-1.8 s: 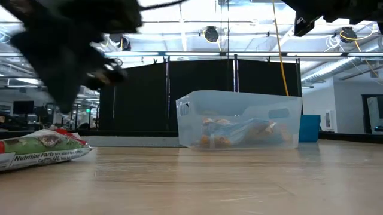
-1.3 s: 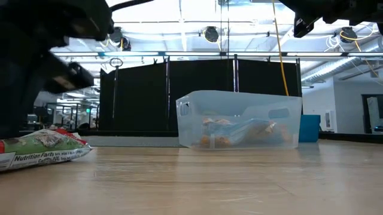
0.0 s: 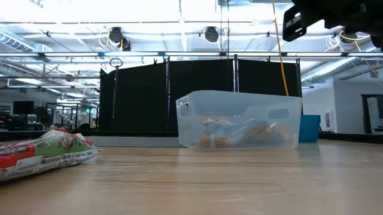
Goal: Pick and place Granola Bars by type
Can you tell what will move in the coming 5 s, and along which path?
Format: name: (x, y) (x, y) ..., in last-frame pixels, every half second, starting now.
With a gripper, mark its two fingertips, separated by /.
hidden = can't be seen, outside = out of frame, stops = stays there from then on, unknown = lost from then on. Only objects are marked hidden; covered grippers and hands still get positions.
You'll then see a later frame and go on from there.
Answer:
green and red granola bar: (38, 155) (38, 155) (38, 155) (38, 155) (38, 155) (38, 155) (38, 155) (38, 155) (30, 153) (21, 151) (18, 127)
robot's left gripper: outside outside (70, 28)/(70, 28) (71, 32)/(71, 32) (76, 57)/(76, 57) (81, 57)/(80, 57) (85, 61)/(83, 60) stops
robot's right gripper: outside outside outside outside outside outside/(194, 2) (88, 99)/(89, 98) (66, 105)/(79, 98) (43, 123)/(61, 118) (3, 160)/(27, 150) (2, 130)/(4, 130)

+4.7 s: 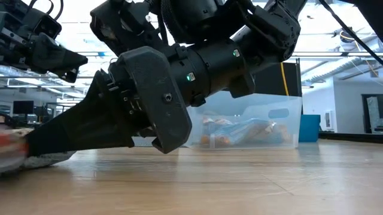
green and red granola bar: (18, 150) (18, 124) hidden hidden (108, 38) (118, 46) (126, 52) stops
robot's left gripper: (85, 60)/(84, 59) (85, 60)/(84, 59) (86, 60)/(84, 59) (88, 29)/(86, 27) (85, 33)/(83, 31) (83, 50)/(80, 47) (106, 71)/(100, 52) (114, 64)/(110, 44) (125, 64)/(122, 44) (129, 68)/(127, 50) (130, 58)/(129, 57)
robot's right gripper: (8, 152)/(18, 147) outside outside outside (103, 27)/(104, 26) (131, 32)/(132, 32) (138, 41)/(138, 41) stops

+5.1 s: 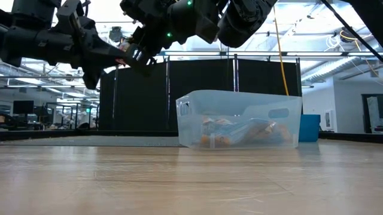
green and red granola bar: (126, 51) (129, 49) (96, 73) (30, 19) hidden hidden hidden hidden hidden hidden hidden
robot's left gripper: (129, 57)/(129, 55) (128, 56)/(127, 55) (77, 77)/(76, 75) outside outside outside outside outside outside (57, 47)/(54, 44) (58, 66)/(56, 63)
robot's right gripper: (138, 41)/(138, 40) (159, 41)/(167, 27) (218, 35)/(232, 24) (253, 52)/(267, 47) (253, 52)/(267, 48) (253, 52)/(267, 48) (253, 52)/(267, 48) (253, 51)/(267, 47) (256, 46)/(269, 43) (260, 51)/(273, 47) (268, 56)/(279, 55)

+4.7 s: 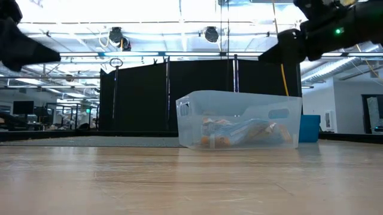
robot's left gripper: (60, 56)/(57, 53) (54, 64)/(50, 60) outside outside (40, 22)/(22, 13) (74, 46)/(63, 40) (80, 49)/(71, 43) (86, 51)/(78, 46) (86, 52)/(78, 46) (83, 50)/(74, 45) (83, 51)/(75, 45)
robot's right gripper: (264, 57)/(277, 52) (271, 56)/(282, 56) (271, 52)/(281, 54) (271, 53)/(281, 53) (279, 43)/(280, 51) (303, 37)/(293, 48) (315, 37)/(303, 48) (326, 39)/(312, 50) (316, 40)/(306, 49) (310, 46)/(300, 55) (309, 47)/(300, 56)

